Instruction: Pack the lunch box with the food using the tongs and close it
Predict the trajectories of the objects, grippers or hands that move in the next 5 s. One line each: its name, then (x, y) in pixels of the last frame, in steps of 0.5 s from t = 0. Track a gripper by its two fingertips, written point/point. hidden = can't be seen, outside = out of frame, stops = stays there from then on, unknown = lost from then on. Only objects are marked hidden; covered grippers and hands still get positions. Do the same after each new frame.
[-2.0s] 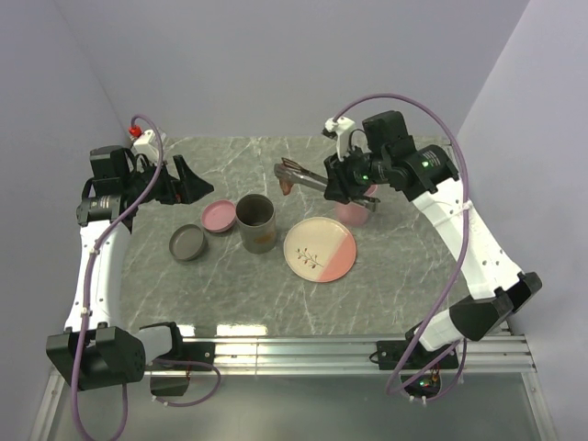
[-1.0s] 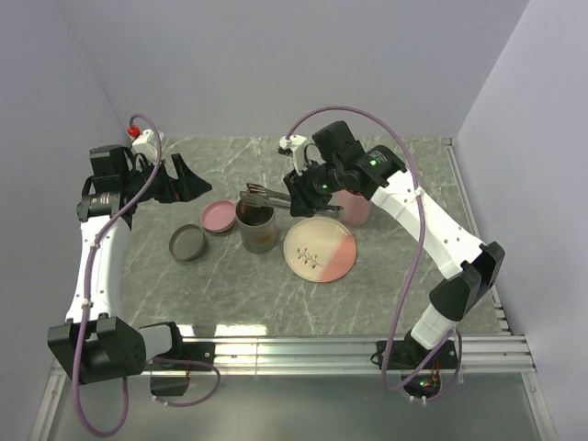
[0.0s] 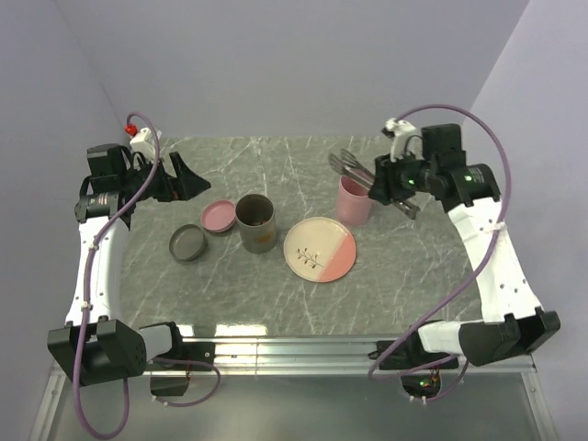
metal tongs: (369, 181) (425, 192) (413, 194) (403, 196) (400, 205) (397, 217) stops
robot's left gripper: (187, 184)/(209, 183) (184, 180)/(205, 178) (179, 182)/(199, 178) (177, 183)/(198, 178) (177, 184)/(197, 179) (176, 185)/(196, 180) (176, 189)/(196, 183) (164, 194)/(189, 193) (169, 239)/(190, 257) (179, 243)/(189, 263) (185, 250)/(190, 264)
robot's right gripper: (369, 194)/(380, 189) (420, 201)/(433, 201) (407, 202)/(419, 204) (394, 200)/(408, 200) (393, 213)/(409, 212) (388, 225)/(412, 223) (390, 221)/(415, 219) (405, 189)/(434, 185) (393, 187)/(418, 181) (388, 196)/(411, 190) (380, 198)/(402, 192)

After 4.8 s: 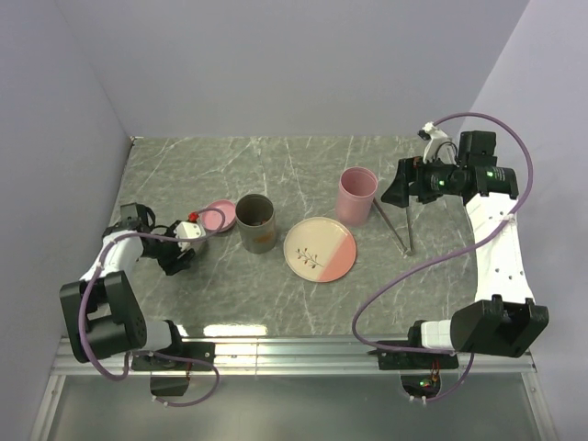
grey lid with brown handle: (187, 243) (187, 243) (185, 225) (180, 180) (186, 170) (174, 152) (201, 145) (214, 142) (212, 143) (212, 144) (208, 144)
robot's left gripper: (183, 249)/(190, 266) (187, 254)/(190, 262) (192, 259)/(192, 260) (186, 198)/(187, 199) (192, 192)/(192, 192) (180, 154)/(180, 154) (208, 151)/(208, 152) (215, 150)/(215, 151) (214, 149)/(214, 150) stops
robot's right gripper: (382, 198)/(405, 192) (378, 198)/(400, 192) (376, 198)/(397, 192) (370, 171)/(389, 169) (330, 153)/(344, 148) (321, 154)/(334, 148) (318, 137)/(322, 136) (258, 133)/(260, 131) (225, 134)/(231, 132) (219, 139)/(225, 139) (213, 139)/(215, 140)

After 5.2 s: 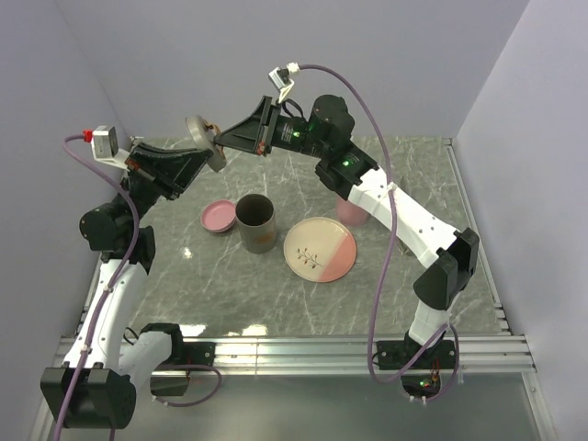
grey lid with brown handle: (206, 143) (223, 149) (249, 163) (258, 193) (253, 205) (253, 206) (253, 207) stops
robot's left gripper: (210, 148)/(210, 149) (211, 145)/(216, 150) (153, 126)/(184, 122) (152, 156)/(185, 150) (155, 163)/(186, 156) (159, 161)/(189, 155) (161, 161)/(190, 154) (161, 161)/(190, 154) (161, 160)/(190, 153) (165, 167)/(193, 161) (165, 176)/(192, 169)
robot's right gripper: (214, 140)/(214, 140) (226, 148)/(226, 148) (257, 156)/(257, 156) (260, 189)/(260, 189) (254, 201)/(254, 201) (251, 201)/(251, 201) (252, 202)/(252, 202) (253, 207)/(253, 207) stops

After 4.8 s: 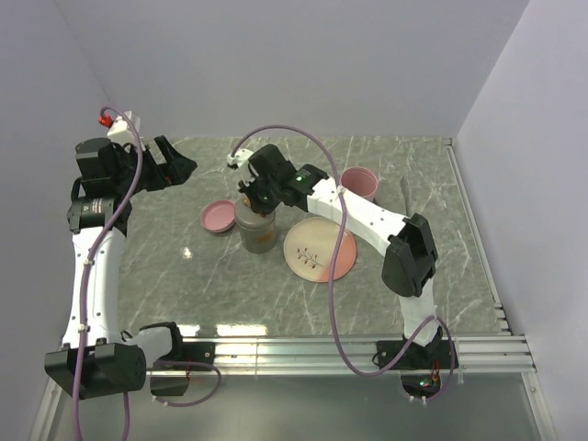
pink lid with brown handle: (219, 216) (219, 216) (219, 216) (219, 216) (219, 216) (219, 216) (217, 215) (211, 208) (200, 182) (231, 160) (239, 144)
robot's left gripper: (166, 168)/(194, 163) (167, 195)/(192, 186) (177, 205)/(201, 211) (195, 221)/(204, 242) (203, 225)/(206, 244) (209, 224)/(209, 242) (213, 229)/(213, 238) (213, 235)/(213, 235) (191, 200)/(192, 200) (222, 178)/(222, 178) (233, 159)/(233, 159)
robot's right gripper: (254, 209)/(254, 209) (252, 211)/(257, 206) (247, 211)/(260, 198) (276, 172)/(300, 156) (291, 172)/(315, 158) (299, 168)/(324, 155) (310, 162)/(334, 151) (311, 162)/(335, 151) (321, 156)/(345, 146) (323, 164)/(345, 155) (324, 163)/(344, 153)

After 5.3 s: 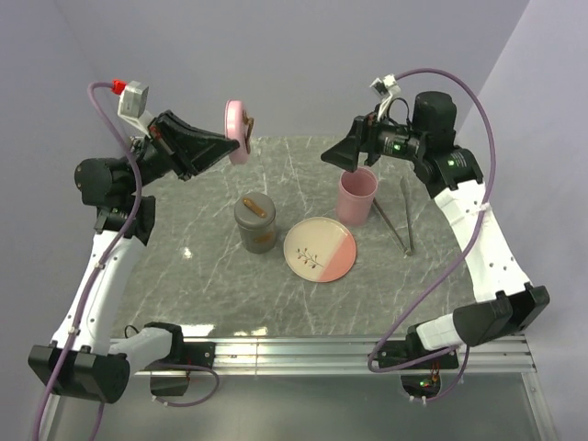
pink lid with brown handle: (238, 132) (235, 136) (234, 140) (235, 143) (233, 144) (230, 141) (245, 140) (305, 142) (353, 159) (368, 177) (364, 180)
robot's left gripper: (237, 140)/(237, 140) (231, 133)/(231, 133) (229, 133)/(229, 133) (231, 136)/(230, 136) (229, 135)/(229, 135) (227, 134)/(227, 134) (230, 136)/(226, 134) (232, 152)/(238, 145) (210, 152)/(235, 155) (207, 157)/(234, 162) (208, 162)/(234, 167)
robot's right gripper: (323, 155)/(340, 144) (310, 115)/(314, 114) (257, 132)/(259, 135) (239, 133)/(242, 132) (237, 134)/(239, 133) (234, 135)/(236, 134) (239, 134)/(239, 134) (309, 130)/(309, 130) (366, 151)/(366, 151) (369, 172)/(369, 172) (363, 169)/(363, 169)

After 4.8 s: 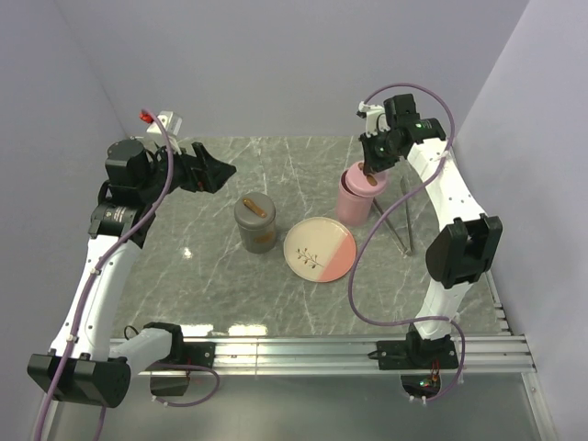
robot's right gripper: (365, 172)/(365, 172) (361, 175)/(361, 175) (359, 177)/(359, 177) (357, 179)/(357, 179) (353, 180)/(358, 178) (355, 176)/(360, 174) (359, 185)/(366, 183) (359, 186)/(368, 183) (377, 166)/(395, 163) (389, 191)/(403, 195) (379, 202)/(392, 209)

